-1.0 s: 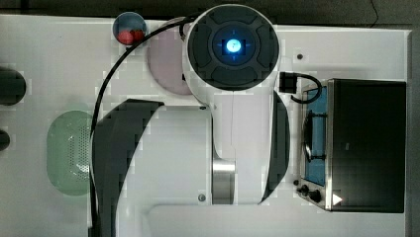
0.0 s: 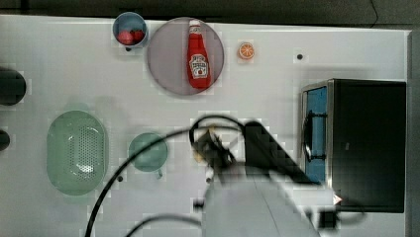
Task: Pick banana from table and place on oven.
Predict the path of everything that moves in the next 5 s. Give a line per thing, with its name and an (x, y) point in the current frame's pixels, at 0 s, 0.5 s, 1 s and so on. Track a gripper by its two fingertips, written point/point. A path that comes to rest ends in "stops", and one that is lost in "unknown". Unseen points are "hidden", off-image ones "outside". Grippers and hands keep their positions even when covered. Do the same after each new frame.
peeled toy banana: (208, 145) (208, 145) hidden hidden hidden hidden (224, 130) (237, 133) (283, 141) (350, 145) (388, 144)
gripper: (249, 185)/(216, 146) (224, 159)/(201, 135) (220, 153)/(200, 133) (215, 150)/(195, 131) (209, 162)/(195, 149) (210, 145)/(202, 137) (214, 149)/(204, 139) (228, 162)/(214, 147) (267, 168)/(256, 154) (358, 169)/(348, 158) (403, 174)/(389, 165)

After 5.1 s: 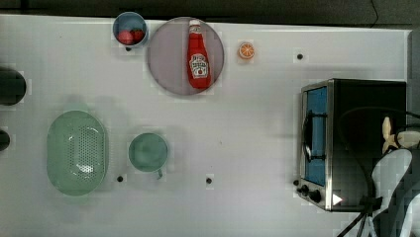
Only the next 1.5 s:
peeled toy banana: (394, 143) (374, 137) stops
gripper: (405, 172)/(390, 163) (415, 167)/(380, 150) (412, 167)/(374, 148) (354, 157)/(312, 127)

